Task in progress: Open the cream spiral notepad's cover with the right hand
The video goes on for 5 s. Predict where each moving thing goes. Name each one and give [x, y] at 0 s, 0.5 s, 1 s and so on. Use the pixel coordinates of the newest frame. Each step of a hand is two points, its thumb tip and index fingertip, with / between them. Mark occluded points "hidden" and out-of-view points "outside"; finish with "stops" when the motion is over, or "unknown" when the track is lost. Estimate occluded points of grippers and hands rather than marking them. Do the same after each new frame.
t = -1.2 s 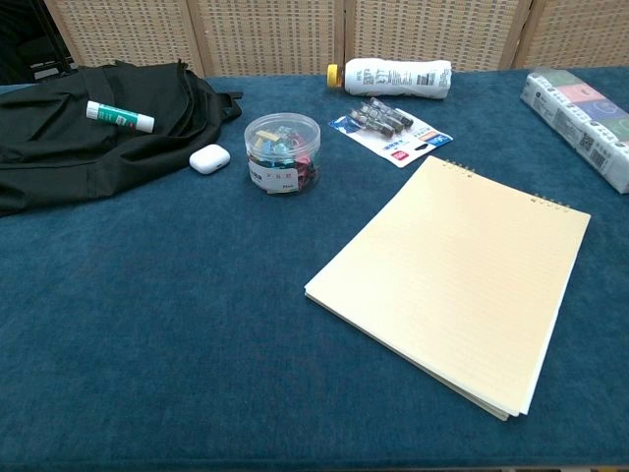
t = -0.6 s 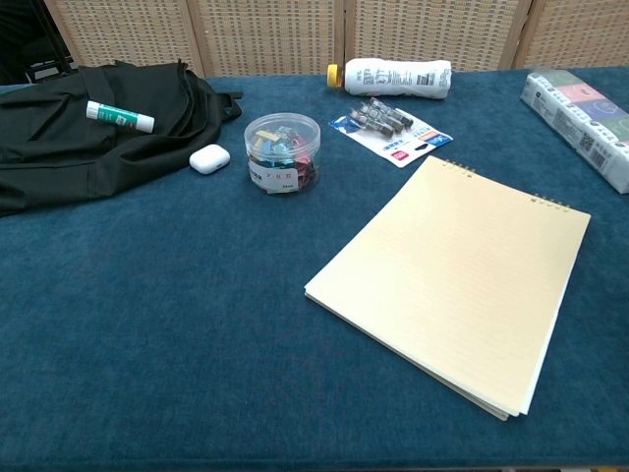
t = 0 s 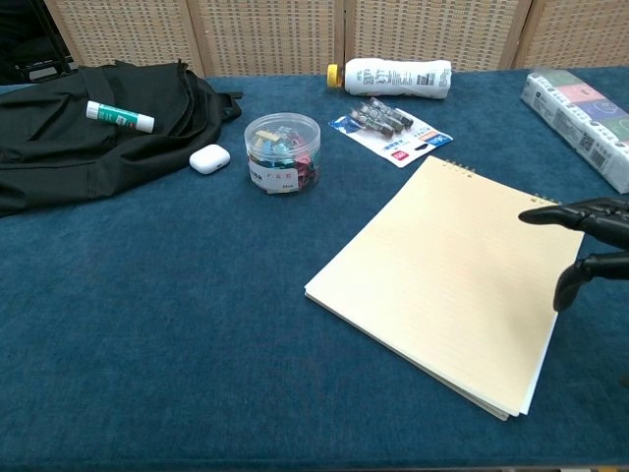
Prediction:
cream spiral notepad: [460, 273] [460, 273] [460, 273] [460, 273] [460, 273] [459, 271] [455, 265] [450, 259] [448, 258] [448, 258] [444, 284]
right robot hand: [621, 381]/[558, 309] [597, 383]/[555, 341] [575, 407]/[534, 374] [555, 411]/[516, 379] [540, 403]/[502, 375] [520, 392]/[487, 363] [499, 361]/[468, 332] [476, 328]/[446, 305] [467, 319]/[443, 306] [467, 319]/[452, 318] [462, 340]/[446, 342]

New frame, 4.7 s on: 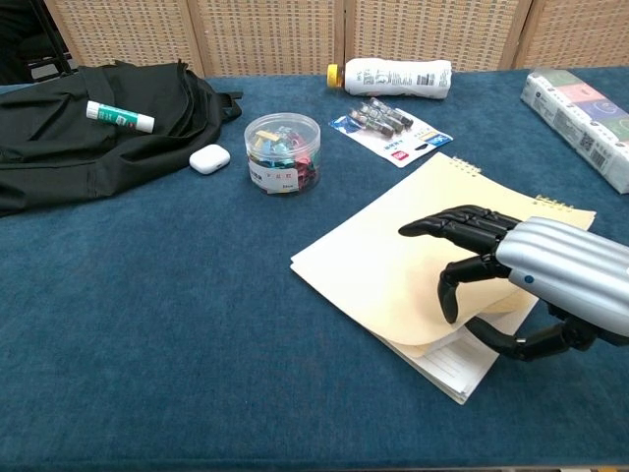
cream spiral notepad: [447, 265] [442, 297] [434, 321] [427, 337] [417, 362] [418, 360] [425, 332] [443, 292] [459, 261] [460, 254] [457, 274]
right robot hand: [466, 322]/[451, 322] [459, 353]/[442, 356] [460, 391]/[441, 394] [465, 423]/[444, 425] [484, 470]/[456, 470] [434, 400]/[409, 395] [439, 198]/[425, 157] [513, 115]/[503, 93] [586, 63]/[583, 51] [611, 86]/[621, 68] [608, 80]/[627, 60]

